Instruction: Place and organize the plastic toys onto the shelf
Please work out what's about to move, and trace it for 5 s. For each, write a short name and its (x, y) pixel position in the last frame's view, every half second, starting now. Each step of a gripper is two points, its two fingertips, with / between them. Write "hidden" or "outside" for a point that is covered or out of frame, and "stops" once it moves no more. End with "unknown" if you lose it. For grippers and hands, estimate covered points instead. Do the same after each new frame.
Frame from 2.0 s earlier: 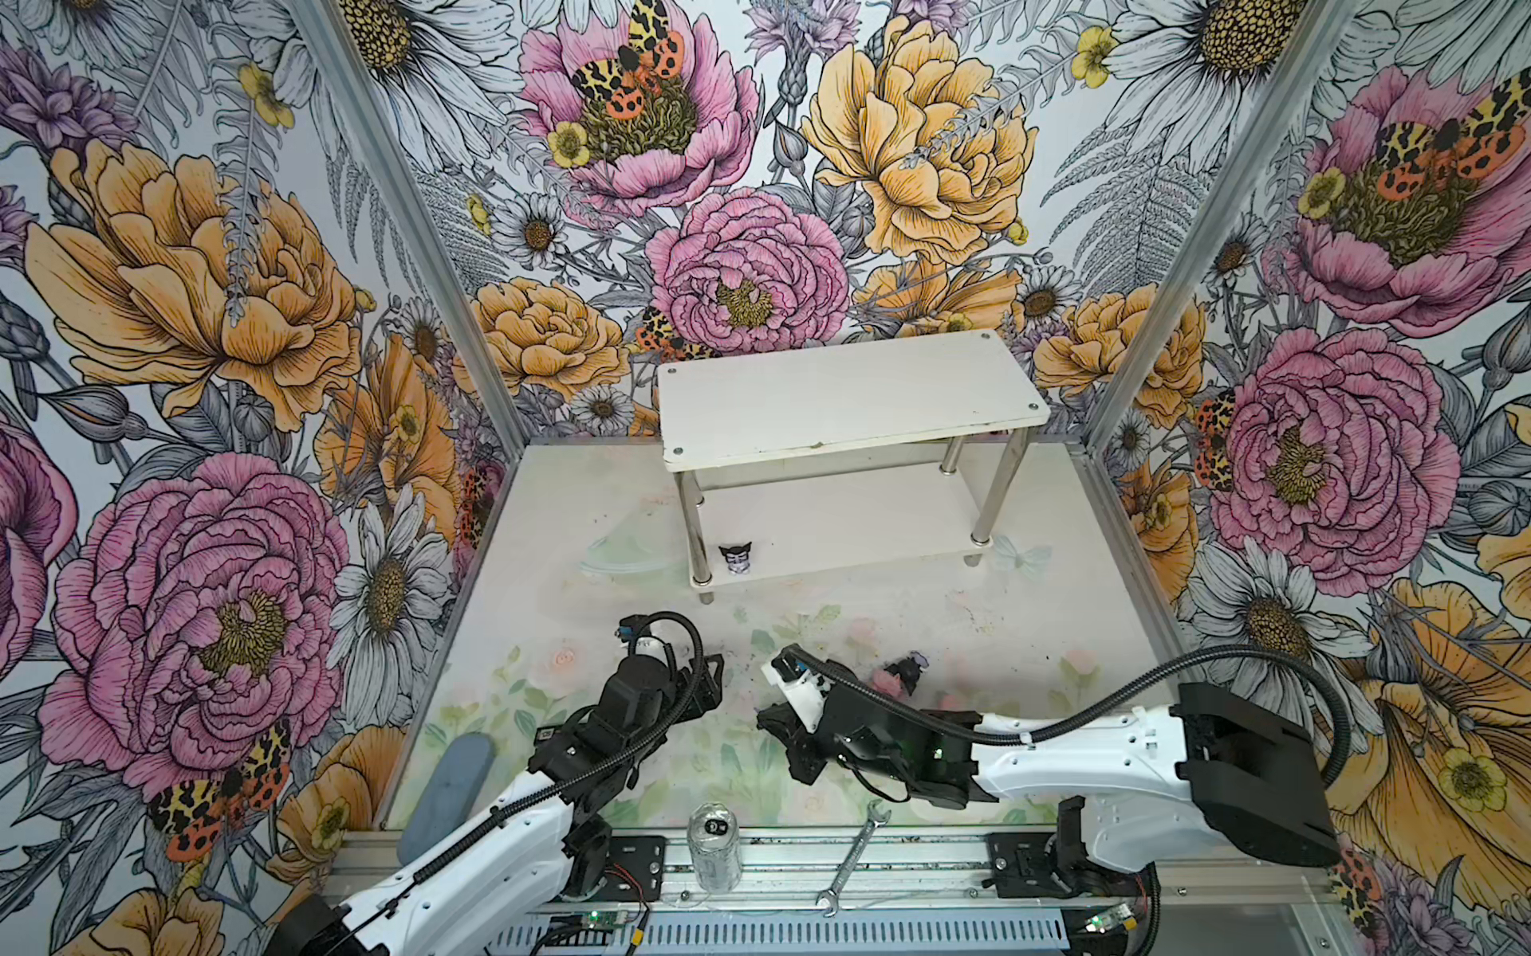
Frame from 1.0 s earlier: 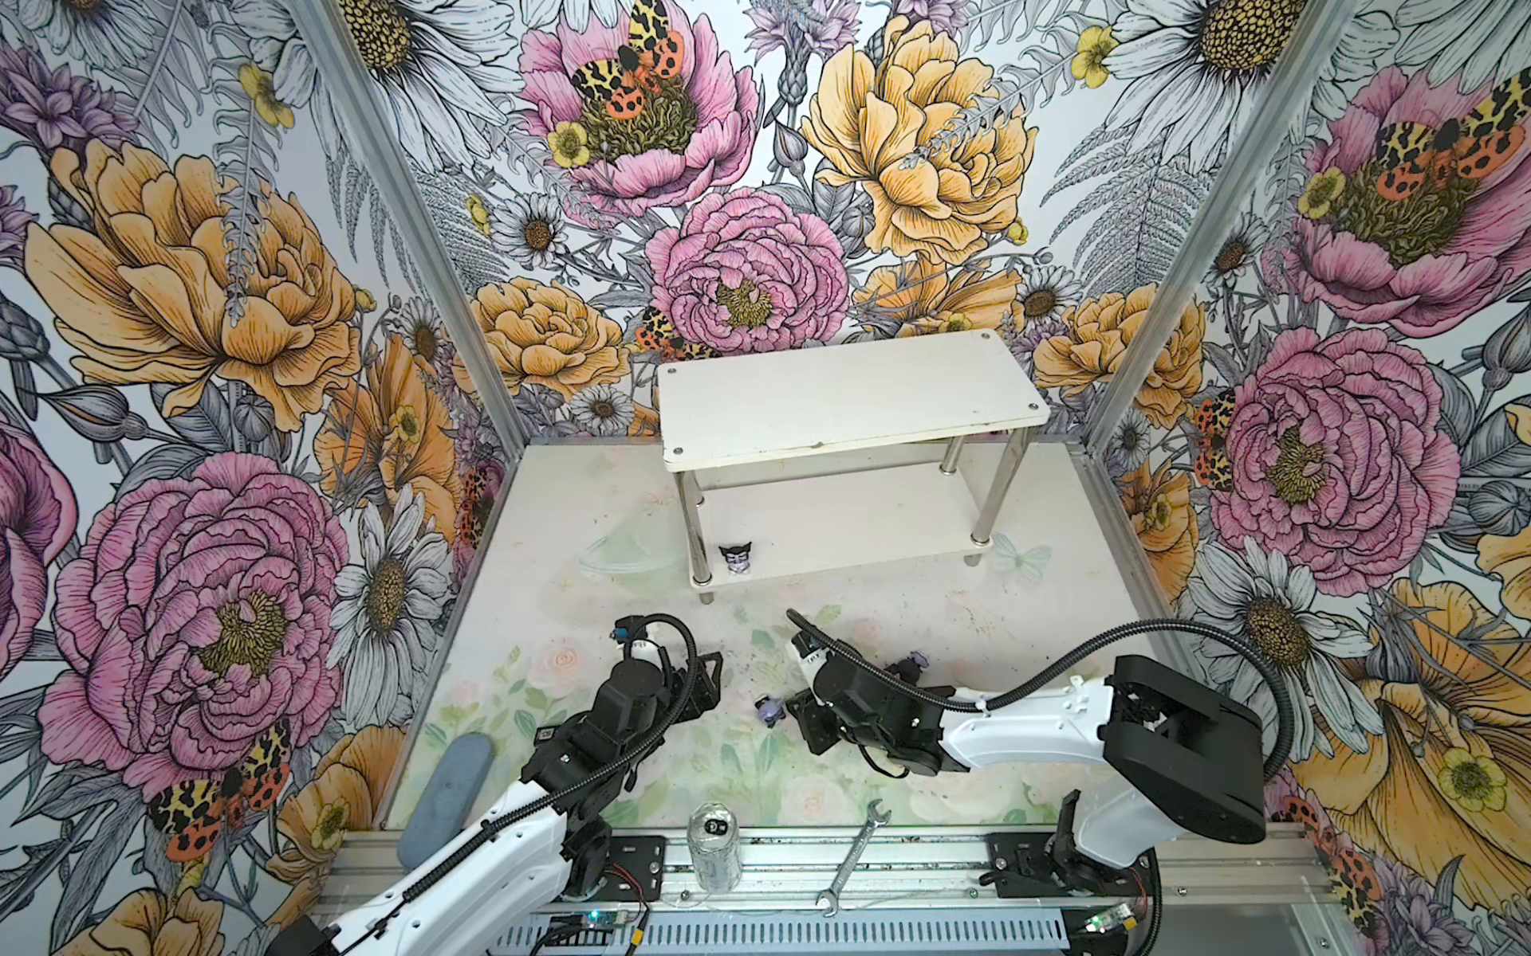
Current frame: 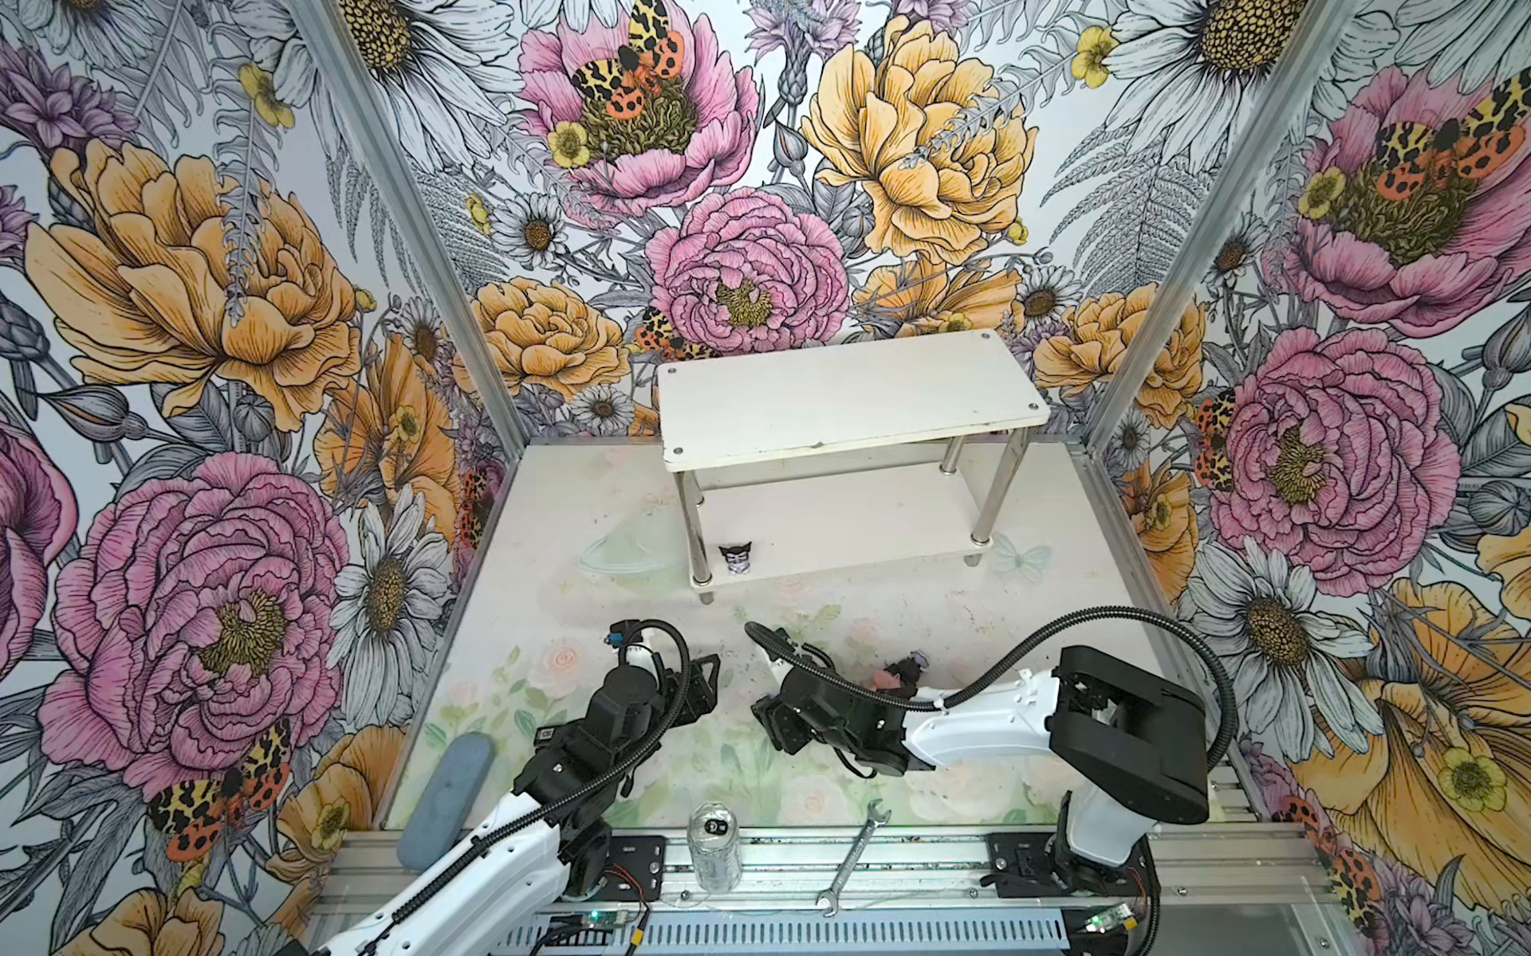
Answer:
robot's right gripper: (754, 708)/(785, 686) (761, 699)/(787, 685) (781, 664)/(807, 649) (825, 569)/(850, 555) (812, 552)/(834, 536) (815, 543)/(838, 530) (816, 542)/(839, 529) (814, 538)/(855, 518) (837, 541)/(859, 532) (826, 523)/(841, 519) (826, 518)/(836, 516)

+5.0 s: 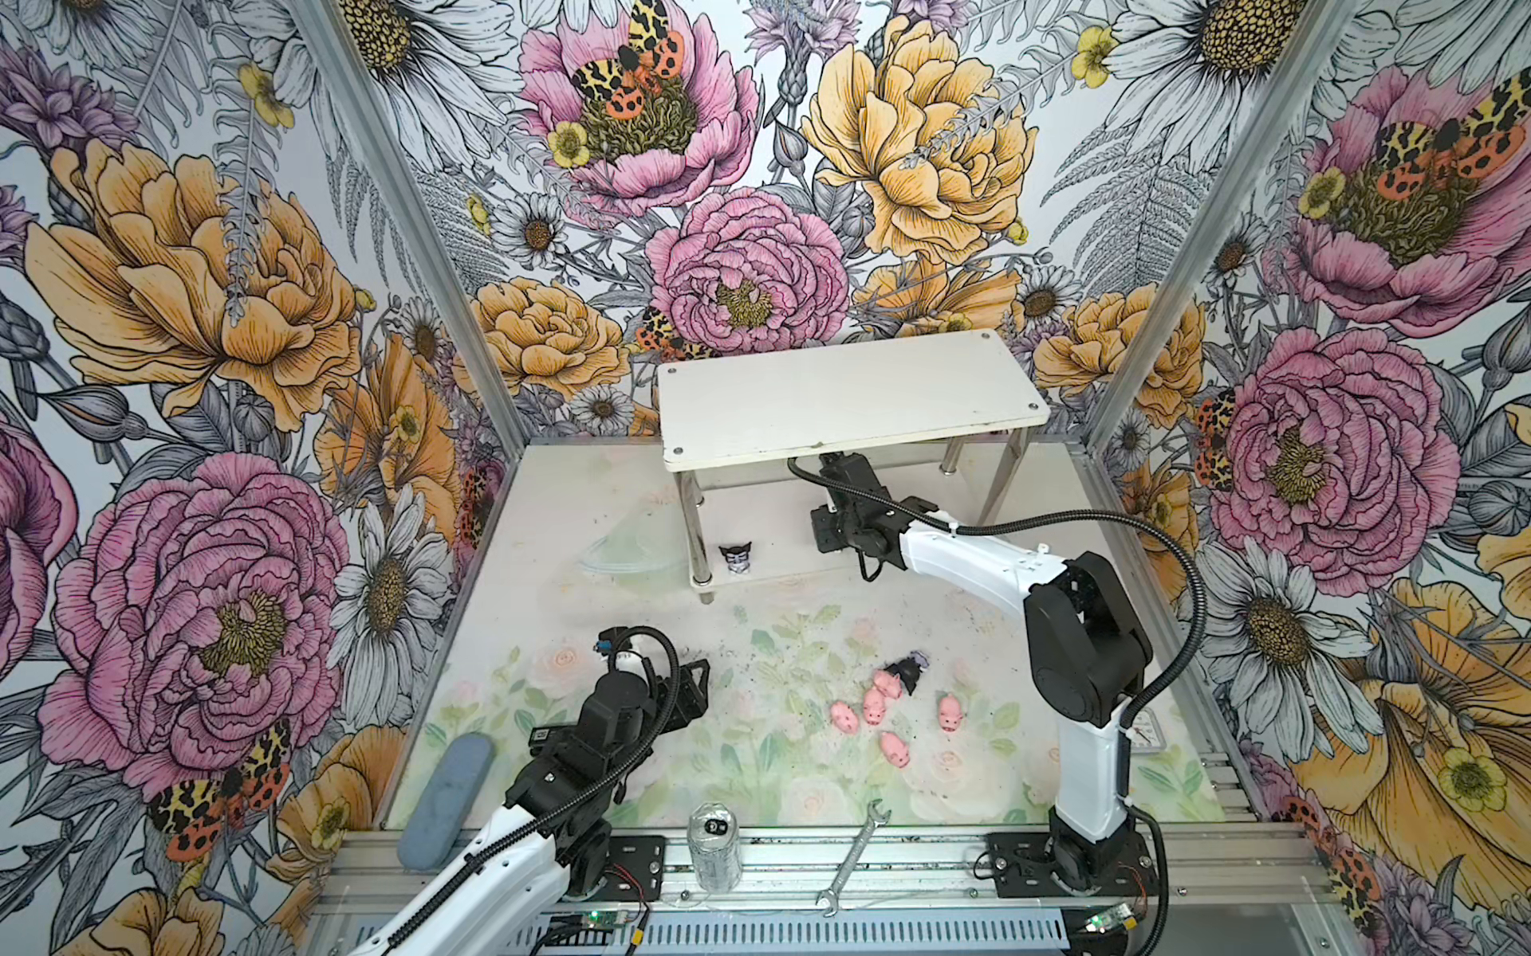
small purple toy figure: hidden hidden hidden (792, 630) (763, 688) (774, 698) (782, 704) (780, 700) hidden hidden hidden
robot's left gripper: (662, 680)/(705, 665) (661, 680)/(705, 665) (672, 681)/(720, 668) (716, 660)/(764, 659) (687, 658)/(736, 653) (674, 666)/(723, 653) (673, 668)/(722, 654) (667, 671)/(715, 656) (660, 673)/(706, 657) stops
robot's right gripper: (826, 518)/(836, 516) (828, 520)/(830, 519) (826, 556)/(828, 556) (774, 612)/(776, 611) (753, 670)/(754, 669) (770, 693)/(779, 682) (798, 696)/(818, 678) (774, 722)/(817, 692) (761, 699)/(801, 682) (771, 688)/(796, 680) (821, 597)/(843, 592)

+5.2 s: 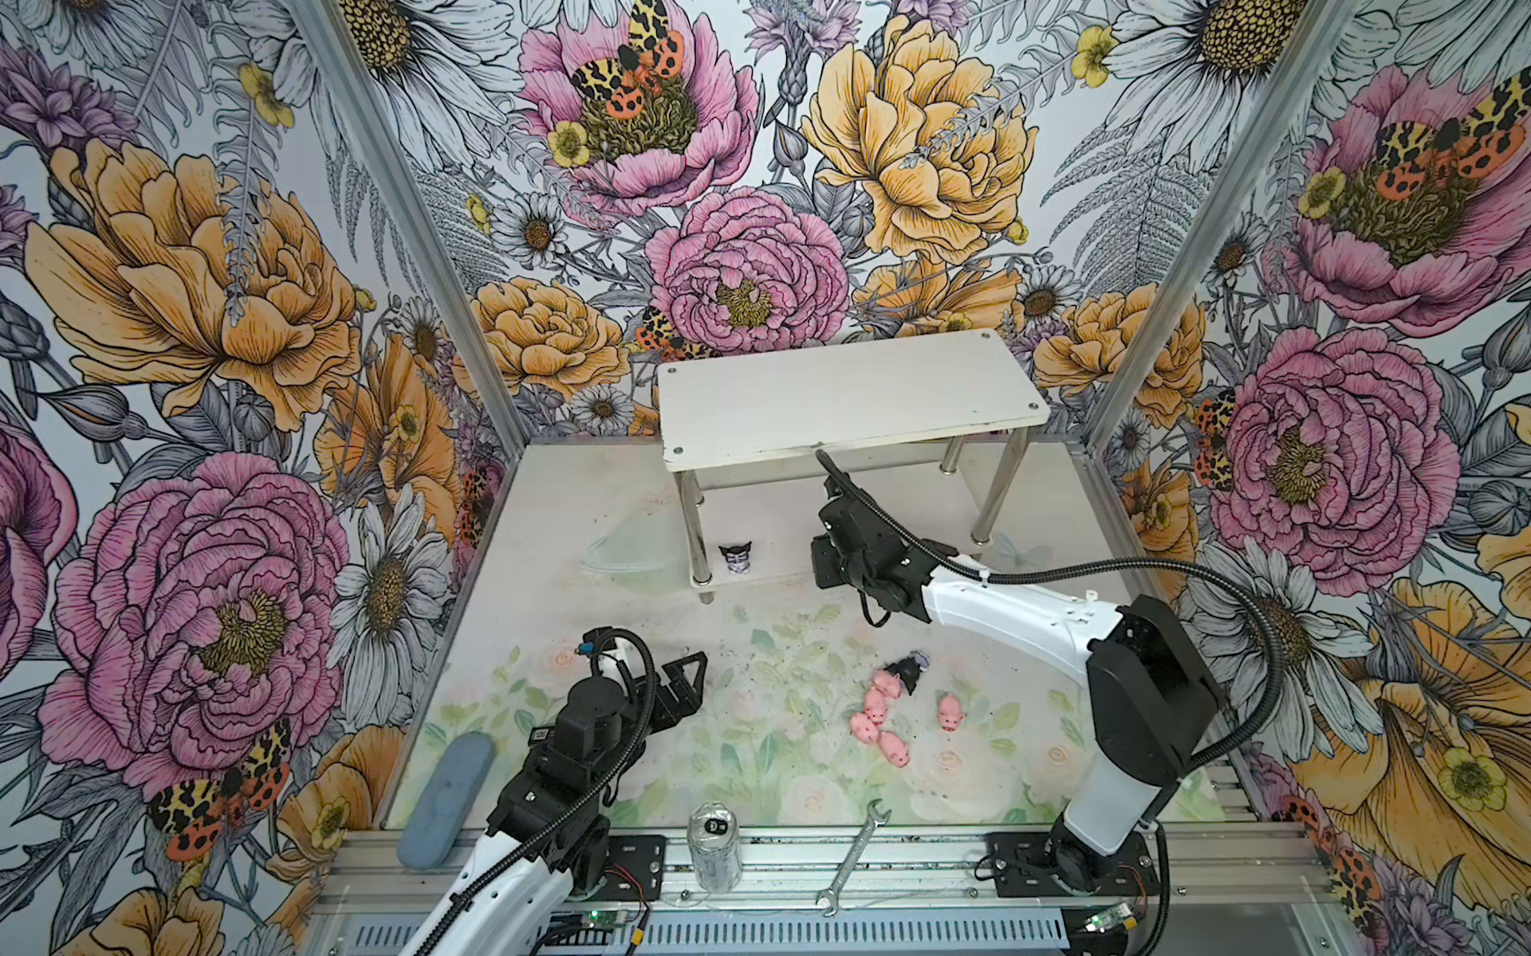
black-eared toy figure with purple bow: (907, 672) (907, 672) (907, 672) (907, 672) (907, 672) (907, 672) (907, 672) (907, 668) (904, 644) (894, 611) (889, 610)
robot's left gripper: (658, 677)/(702, 659) (655, 678)/(700, 660) (654, 679)/(698, 661) (655, 679)/(698, 661) (655, 680)/(699, 662) (664, 683)/(708, 667) (715, 691)/(765, 689) (735, 674)/(786, 674) (740, 673)/(791, 674) (742, 671)/(793, 672) (761, 669)/(809, 672)
robot's right gripper: (815, 549)/(837, 545) (808, 552)/(829, 547) (810, 550)/(832, 545) (804, 550)/(838, 543) (810, 551)/(856, 543) (865, 616)/(926, 610) (934, 669)/(936, 669) (921, 659)/(923, 659) (919, 638)/(921, 638) (928, 630)/(929, 630) (893, 606)/(933, 612)

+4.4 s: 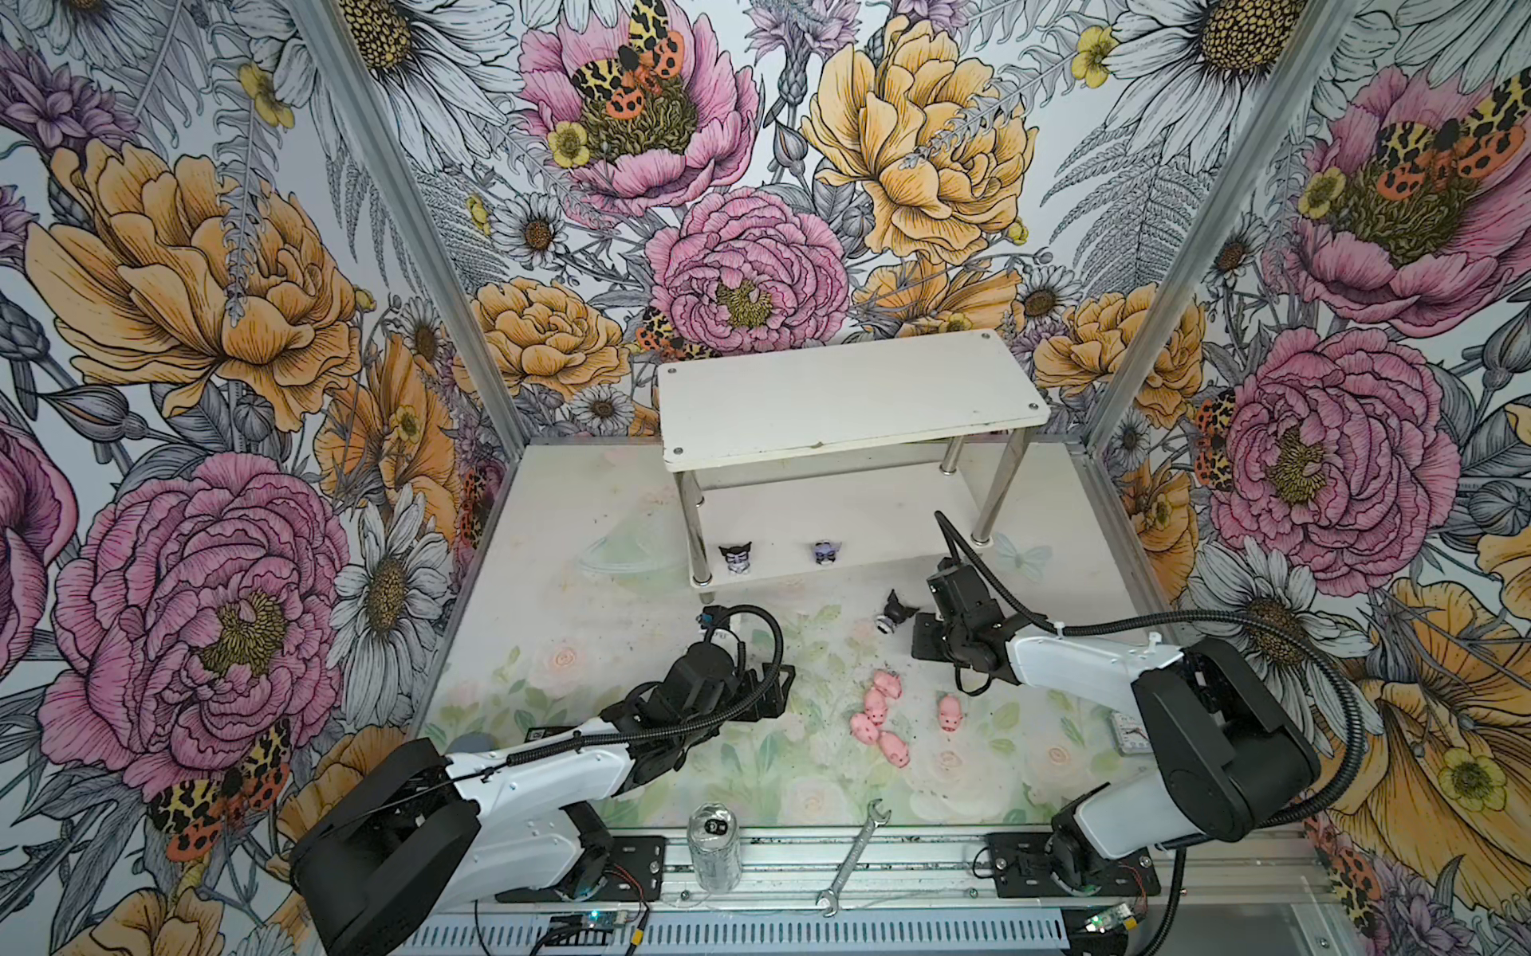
robot's left gripper: (742, 672)/(792, 672) (755, 668)/(805, 670) (777, 666)/(824, 671) (781, 661)/(830, 669) (810, 642)/(863, 659) (865, 626)/(902, 642) (883, 615)/(910, 628) (876, 607)/(910, 624) (885, 595)/(912, 606) (895, 617)/(915, 628) (922, 625)/(940, 638)
robot's right gripper: (924, 635)/(925, 635) (901, 609)/(938, 615) (878, 607)/(909, 613) (879, 616)/(885, 617) (909, 636)/(917, 638) (980, 631)/(998, 637) (980, 626)/(1000, 631) (984, 624)/(1004, 630) (986, 624)/(1006, 629) (986, 623)/(1010, 629) (960, 609)/(987, 613)

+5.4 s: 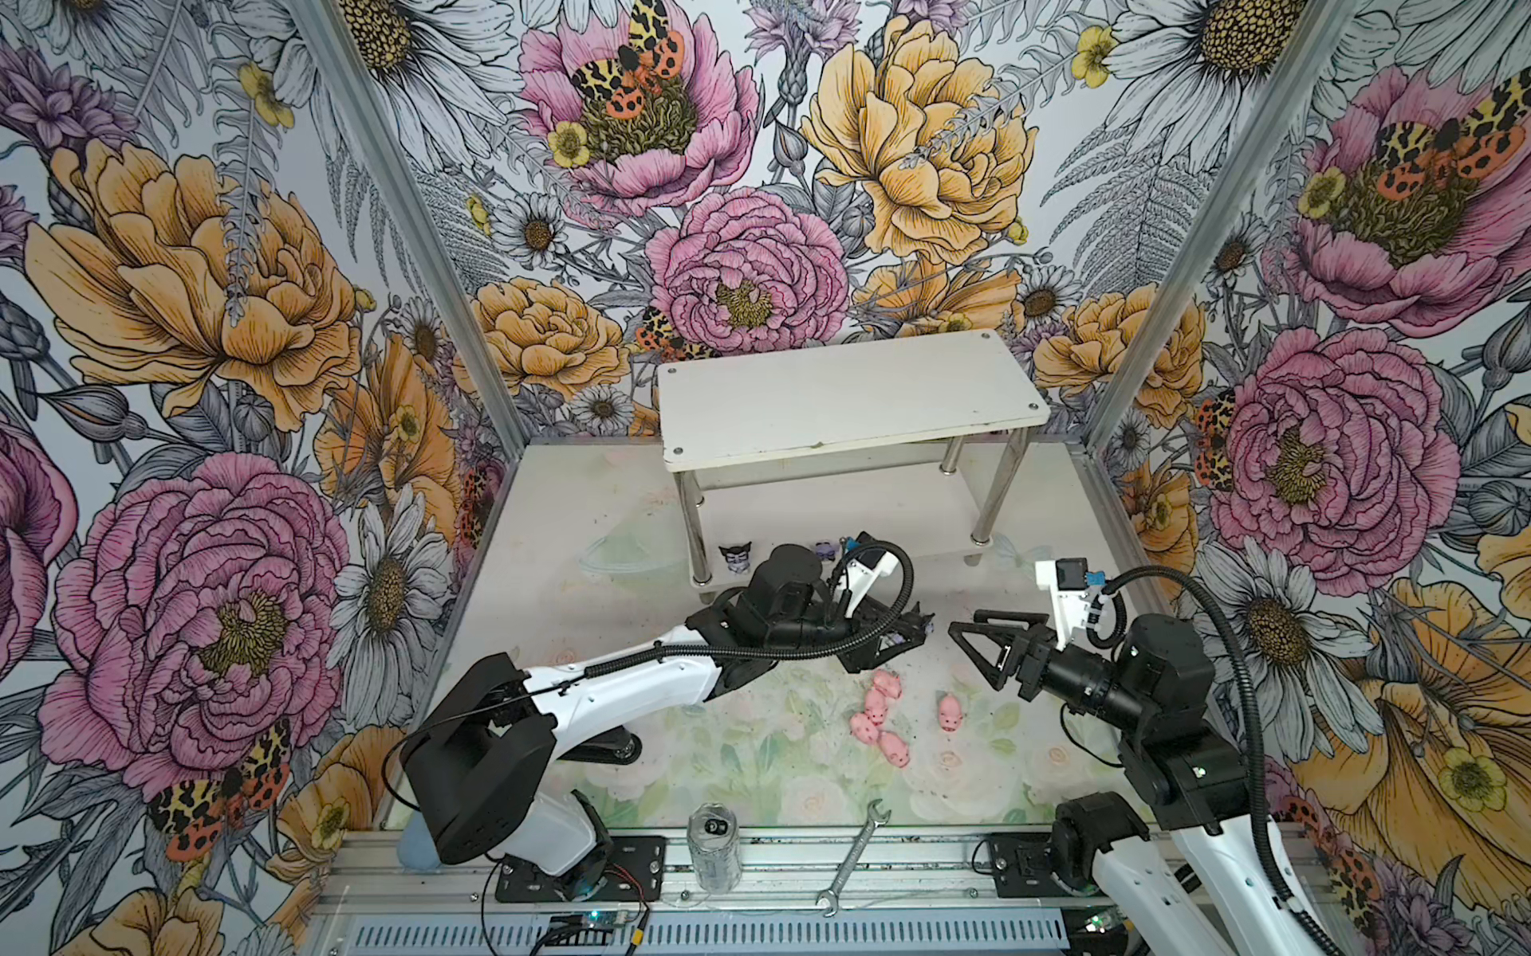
robot's left gripper: (911, 626)/(923, 640) (915, 621)/(923, 635) (913, 615)/(921, 628) (912, 625)/(920, 643) (911, 622)/(920, 641) (902, 611)/(926, 653) (827, 578)/(878, 609) (737, 588)/(798, 607) (692, 616)/(753, 629) stops
robot's right gripper: (951, 625)/(974, 616) (920, 626)/(930, 617) (899, 614)/(903, 606) (909, 602)/(912, 598) (903, 614)/(908, 613) (897, 610)/(904, 612) (914, 613)/(930, 618) (936, 555)/(962, 560) (916, 527)/(939, 532) stops

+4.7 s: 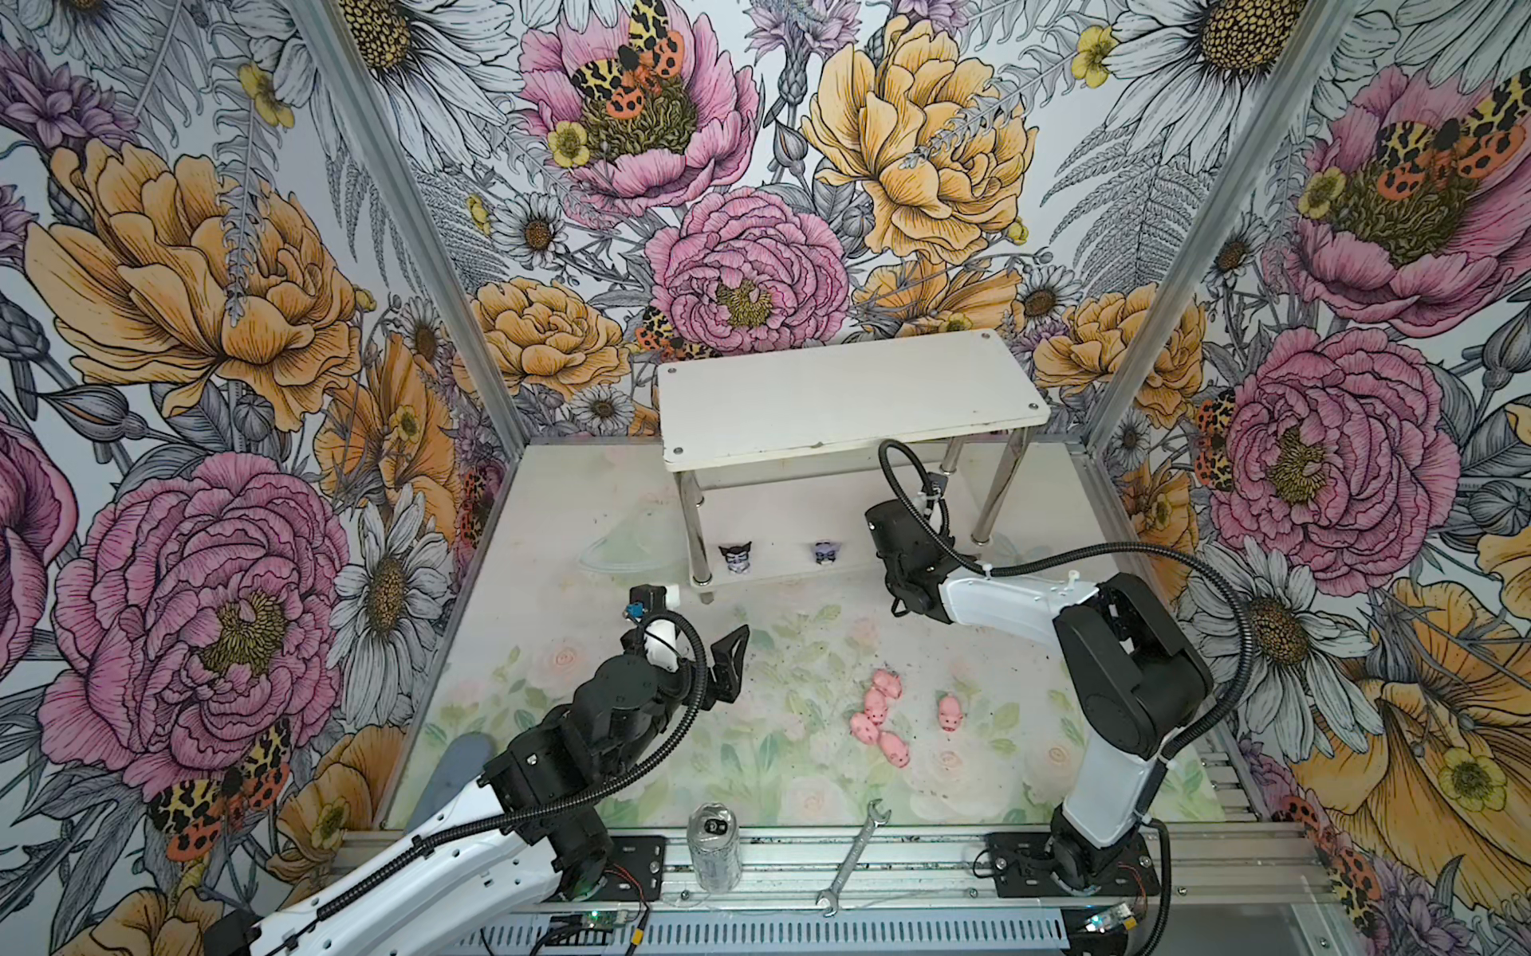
black-eared toy figure with purple bow: hidden hidden hidden hidden (895, 586) hidden hidden hidden hidden hidden (907, 662)
robot's left gripper: (684, 619)/(746, 630) (681, 623)/(742, 633) (677, 626)/(737, 635) (676, 627)/(735, 635) (676, 637)/(735, 645) (688, 642)/(745, 653) (709, 649)/(755, 659) (723, 645)/(771, 656) (739, 645)/(790, 659) (739, 641)/(790, 656) (769, 630)/(817, 644)
robot's right gripper: (909, 519)/(931, 527) (905, 521)/(930, 530) (903, 526)/(930, 536) (901, 524)/(920, 530) (925, 572)/(927, 572) (883, 603)/(915, 607) (874, 591)/(912, 590) (872, 605)/(893, 605) (889, 655)/(917, 656) (903, 668)/(931, 668) (926, 699)/(927, 699)

